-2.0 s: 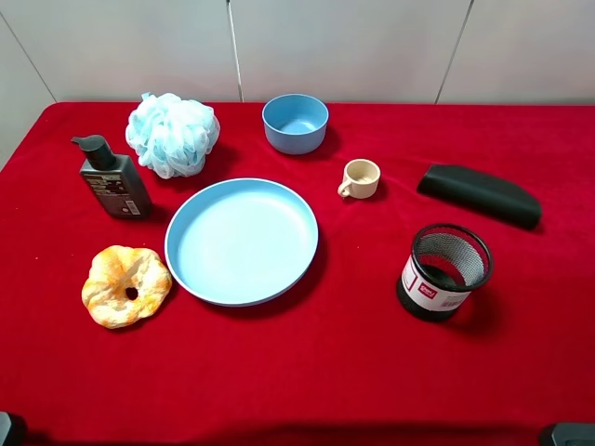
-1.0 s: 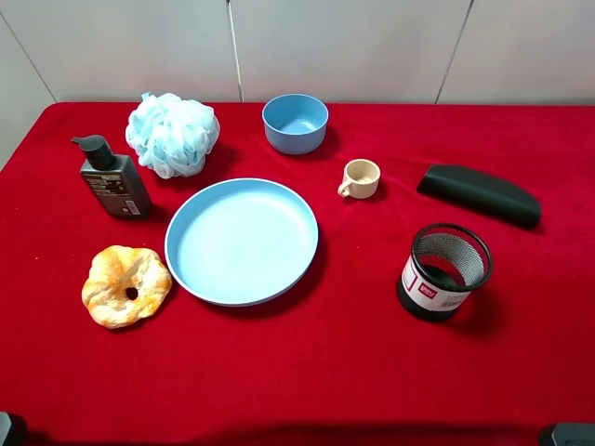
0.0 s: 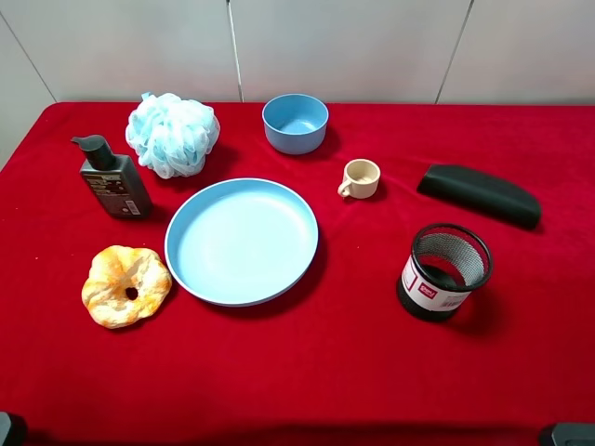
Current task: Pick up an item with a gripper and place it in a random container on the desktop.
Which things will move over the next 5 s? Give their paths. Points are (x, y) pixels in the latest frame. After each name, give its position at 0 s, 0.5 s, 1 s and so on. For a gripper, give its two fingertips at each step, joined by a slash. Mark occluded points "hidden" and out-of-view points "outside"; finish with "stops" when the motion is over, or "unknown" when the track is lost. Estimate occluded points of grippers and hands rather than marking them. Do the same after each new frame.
black robot gripper: outside outside outside (46, 30)/(122, 50) (79, 47)/(147, 68) (113, 90)/(173, 109) (128, 105)/(183, 125) (141, 121)/(191, 142) (152, 133)/(199, 157) (164, 144)/(200, 163) (175, 151)/(195, 162)

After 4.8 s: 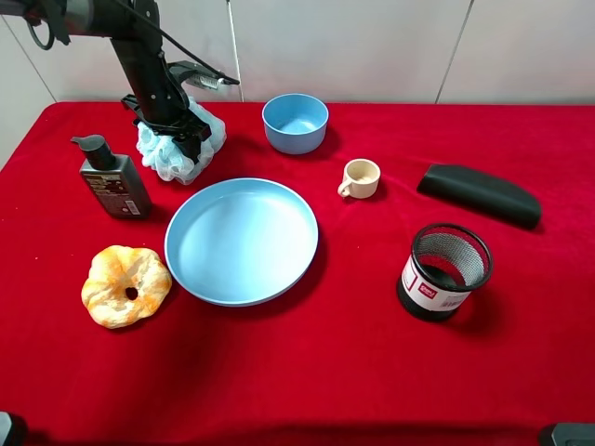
light blue bath loofah: (180, 139) (179, 139) (175, 122) (176, 92) (177, 61) (211, 57) (245, 102) (258, 143) (252, 189) (252, 211) (255, 213)
black robot gripper: (172, 149)/(196, 162) (179, 153)/(193, 163) (176, 134)/(190, 143) (178, 107)/(192, 116) (181, 80)/(194, 89) (214, 74)/(227, 84) (243, 120)/(255, 132) (252, 161)/(263, 174) (245, 205)/(254, 217) (245, 226)/(254, 238) (246, 227)/(257, 240)

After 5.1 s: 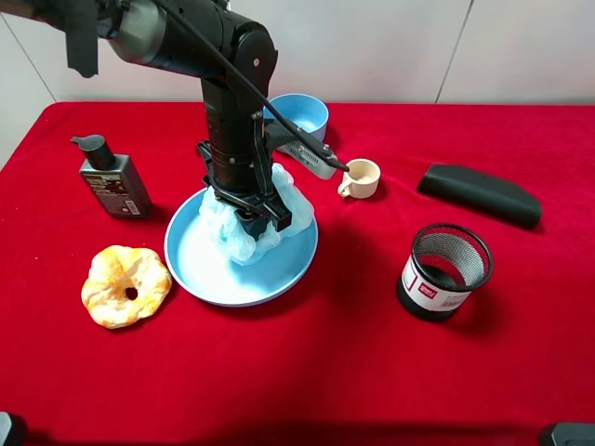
black robot gripper: (246, 227)/(258, 240) (236, 207)/(264, 236) (225, 188)/(270, 232) (175, 153)/(235, 195) (96, 119)/(172, 152) (16, 85)/(108, 109) outside outside outside outside outside

